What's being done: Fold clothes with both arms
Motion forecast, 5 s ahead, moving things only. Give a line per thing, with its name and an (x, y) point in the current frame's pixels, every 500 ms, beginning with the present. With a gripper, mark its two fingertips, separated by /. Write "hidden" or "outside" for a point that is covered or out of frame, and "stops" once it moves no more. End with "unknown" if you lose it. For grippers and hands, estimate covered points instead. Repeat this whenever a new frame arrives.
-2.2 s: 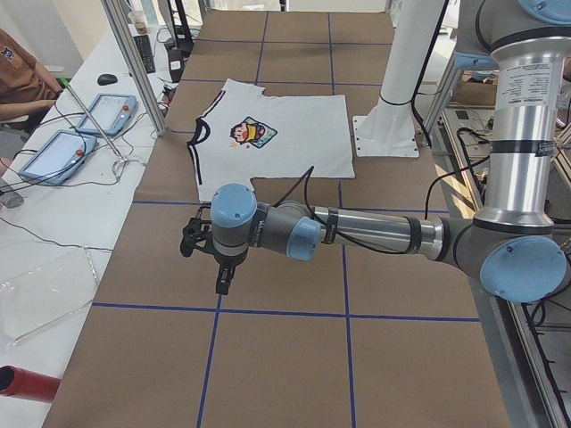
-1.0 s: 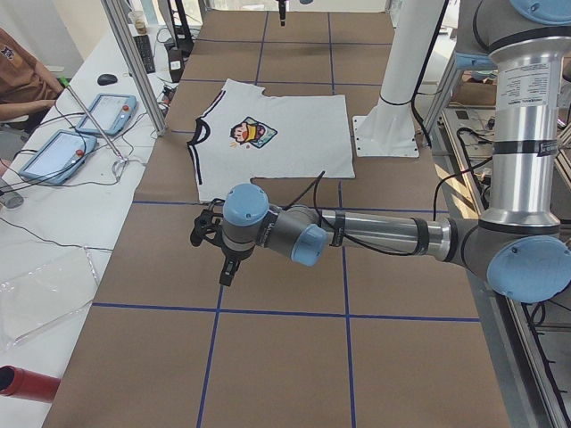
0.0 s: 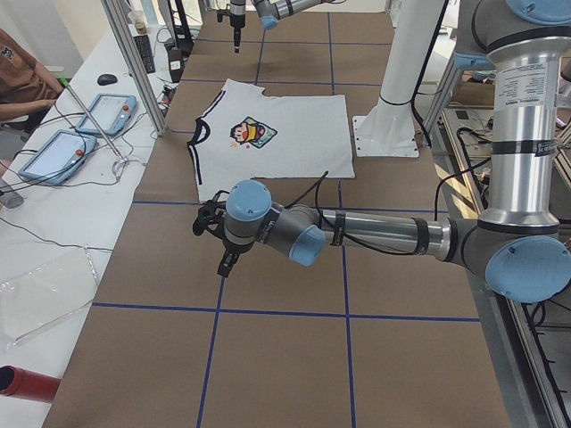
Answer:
robot's left gripper: (226, 269)/(241, 242) (226, 269)/(240, 241) (226, 269)/(241, 242) (227, 270)/(241, 242) (227, 270)/(242, 242) (228, 270)/(243, 242) (229, 270)/(243, 242) (230, 268)/(244, 240) (230, 267)/(244, 239) (232, 266)/(246, 238) (223, 251)/(235, 223)
robot's right gripper: (238, 54)/(238, 47) (229, 68)/(231, 61) (228, 76)/(230, 68) (228, 82)/(230, 75) (227, 84)/(229, 78) (228, 83)/(228, 83) (229, 91)/(229, 91) (223, 106)/(223, 106) (219, 106)/(219, 106) (218, 105)/(218, 105) (215, 104)/(219, 100)

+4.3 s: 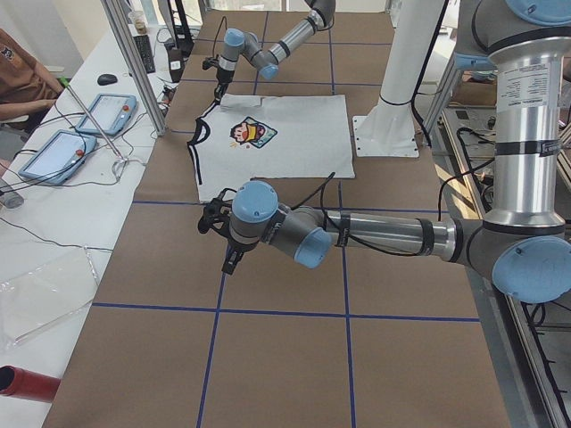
robot's left gripper: (230, 266)/(245, 238) (229, 263)/(243, 235) (219, 230)/(229, 204) (216, 201)/(221, 178) (201, 204)/(203, 185) (197, 203)/(199, 193) (201, 202)/(202, 193) (203, 197)/(203, 197) (205, 172)/(205, 172) (213, 148)/(213, 148) (209, 149)/(209, 149)
robot's right gripper: (218, 105)/(218, 105) (216, 106)/(218, 103) (220, 93)/(227, 88) (246, 63)/(253, 60) (261, 52)/(266, 51) (263, 51)/(267, 51) (263, 51)/(267, 51) stops

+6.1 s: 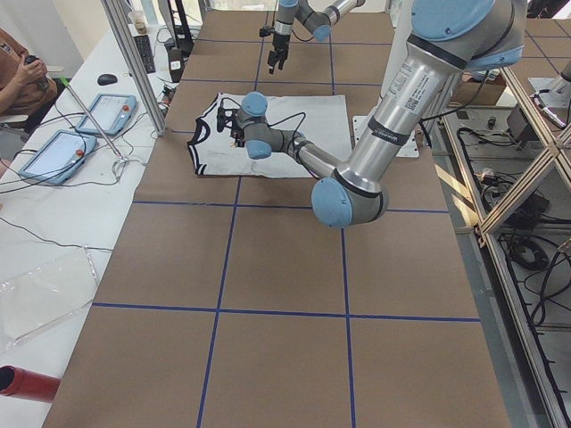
robot's left gripper: (236, 144)/(237, 131) (246, 147)/(247, 134) (247, 144)/(248, 130) (247, 142)/(248, 127) (247, 142)/(248, 127) (247, 142)/(248, 127) (266, 143)/(265, 129) (313, 149)/(308, 136) (350, 171)/(342, 160) (360, 180)/(353, 171) (356, 176)/(354, 173)
robot's right gripper: (272, 75)/(281, 71) (307, 90)/(318, 86) (323, 95)/(335, 91) (335, 98)/(345, 93) (340, 99)/(349, 95) (345, 99)/(346, 98) (348, 96)/(348, 96) stops

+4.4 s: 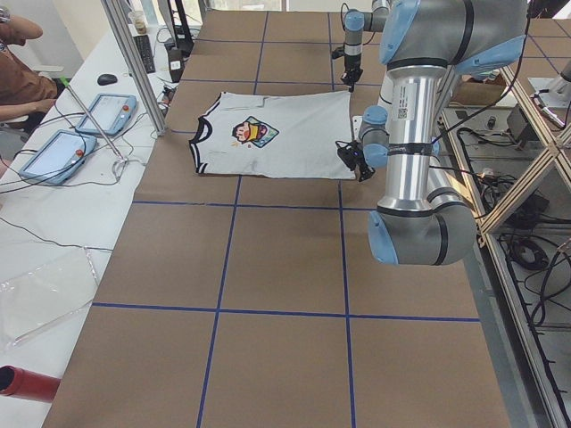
white printed T-shirt: (275, 136) (275, 136) (275, 136) (271, 135) (267, 134) (262, 133) (253, 133) (244, 134) stops
robot's left gripper: (360, 180)/(352, 170) (357, 177)/(354, 173) (351, 173)/(351, 173) (357, 157)/(356, 157) (348, 136)/(348, 136) (298, 133)/(298, 133) (246, 146)/(246, 146) (223, 155)/(223, 155) (212, 163)/(212, 162) (208, 168)/(208, 167) (201, 171)/(201, 166)
robot's right gripper: (351, 93)/(351, 93) (351, 92)/(351, 92) (349, 92)/(349, 92) (349, 88)/(349, 88) (337, 73)/(337, 73) (307, 66)/(307, 66) (270, 71)/(270, 71) (240, 80)/(240, 80) (227, 86)/(227, 86) (225, 88)/(226, 88) (225, 89)/(233, 86)

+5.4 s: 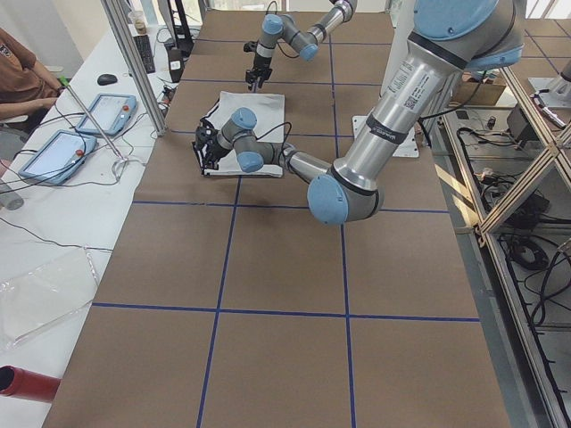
white printed T-shirt: (243, 135) (243, 135) (243, 135) (243, 135) (243, 135) (263, 128) (286, 121) (304, 117) (312, 116) stops
robot's left gripper: (204, 168)/(204, 163) (205, 166)/(205, 160) (205, 163)/(205, 158) (205, 163)/(205, 158) (205, 162)/(205, 157) (206, 159)/(206, 154) (221, 145)/(220, 139) (258, 134)/(257, 128) (286, 144)/(283, 136) (303, 155)/(298, 146) (311, 161)/(306, 153)
robot's right gripper: (249, 91)/(258, 89) (269, 95)/(281, 93) (274, 98)/(285, 96) (276, 100)/(286, 97) (280, 99)/(282, 99) (283, 94)/(284, 94) (313, 87)/(314, 86) (364, 82)/(366, 80) (344, 81)/(354, 74) (311, 76)/(325, 71) (303, 76)/(317, 72)

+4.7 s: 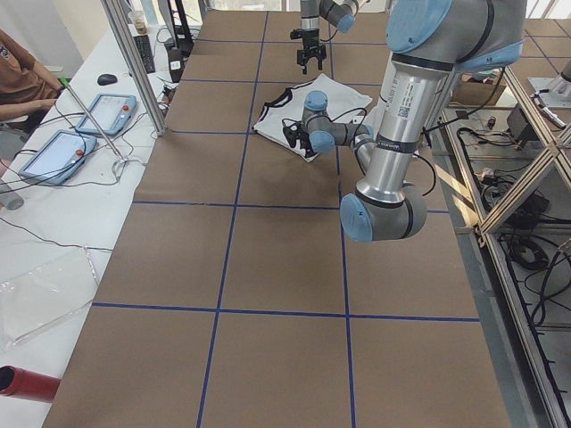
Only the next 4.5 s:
white printed T-shirt: (312, 116) (312, 116) (312, 116) (308, 118) (292, 126) (276, 134) (263, 140) stops
robot's left gripper: (307, 157)/(302, 149) (312, 163)/(307, 155) (312, 164)/(309, 158) (309, 156)/(309, 156) (276, 154)/(276, 153) (221, 147)/(220, 147) (197, 146)/(197, 145) (207, 145)/(206, 136) (213, 147)/(213, 137) (215, 147)/(214, 137)
robot's right gripper: (306, 76)/(320, 71) (302, 76)/(316, 72) (291, 76)/(305, 74) (289, 77)/(303, 74) (288, 78)/(302, 76) (295, 88)/(307, 85) (311, 102)/(322, 97) (317, 114)/(329, 110) (314, 117)/(326, 113) (306, 120)/(319, 117)

